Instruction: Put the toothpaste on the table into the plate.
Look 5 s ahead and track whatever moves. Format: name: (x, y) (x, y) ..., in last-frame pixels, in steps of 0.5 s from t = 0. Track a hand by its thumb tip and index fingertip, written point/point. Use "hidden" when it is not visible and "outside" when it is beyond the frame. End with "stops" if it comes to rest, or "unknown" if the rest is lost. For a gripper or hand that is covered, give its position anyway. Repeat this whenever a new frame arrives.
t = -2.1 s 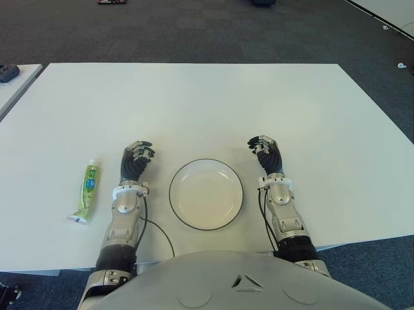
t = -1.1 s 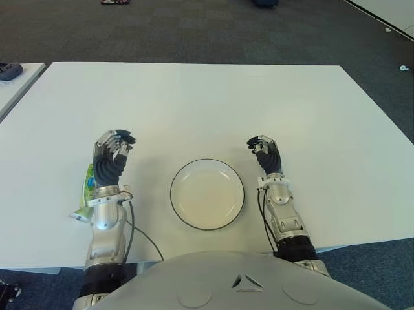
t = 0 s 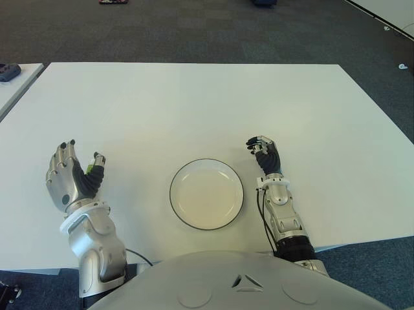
green toothpaste tube: (87, 192) (87, 192) (87, 192) (87, 189) (88, 188) (89, 189) (88, 191) (76, 188) (69, 185) (75, 182) (85, 178)
left robot hand: (96, 154)/(73, 141) (100, 162)/(72, 160) (107, 176)/(83, 173) (112, 179)/(88, 176) (113, 177)/(90, 173) (111, 171)/(90, 169) (107, 169)/(87, 166) (101, 170)/(86, 163) (99, 169)/(87, 162) (104, 168)/(93, 159) (112, 165)/(103, 156)

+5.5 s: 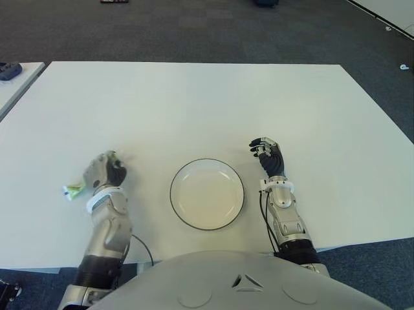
green toothpaste tube: (95, 174) (116, 158) (130, 149) (149, 143) (167, 150) (186, 161) (195, 163) (196, 166) (197, 166) (203, 177) (207, 185)
left robot hand: (120, 163)/(113, 152) (136, 152)/(137, 138) (145, 144)/(149, 129) (162, 138)/(170, 123) (179, 148)/(191, 135) (197, 162)/(212, 152) (204, 167)/(219, 158) (210, 172)/(223, 165) (213, 174)/(226, 167) (221, 192)/(230, 165) (227, 202)/(232, 160)

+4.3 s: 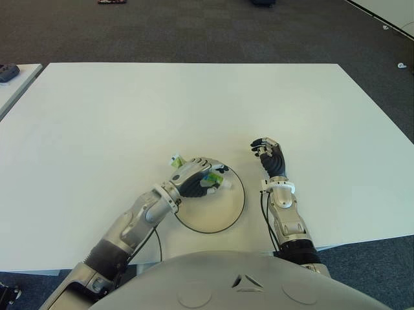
green toothpaste tube: (201, 172) (207, 183) (208, 188) stops
left robot hand: (218, 185)/(228, 169) (226, 201)/(232, 160) (228, 203)/(233, 161) (213, 182)/(209, 143) (199, 161)/(184, 125) (185, 141)/(160, 107) (174, 141)/(157, 117) (163, 141)/(155, 126) (156, 144)/(154, 135) (157, 151)/(156, 141) (157, 154)/(156, 144)

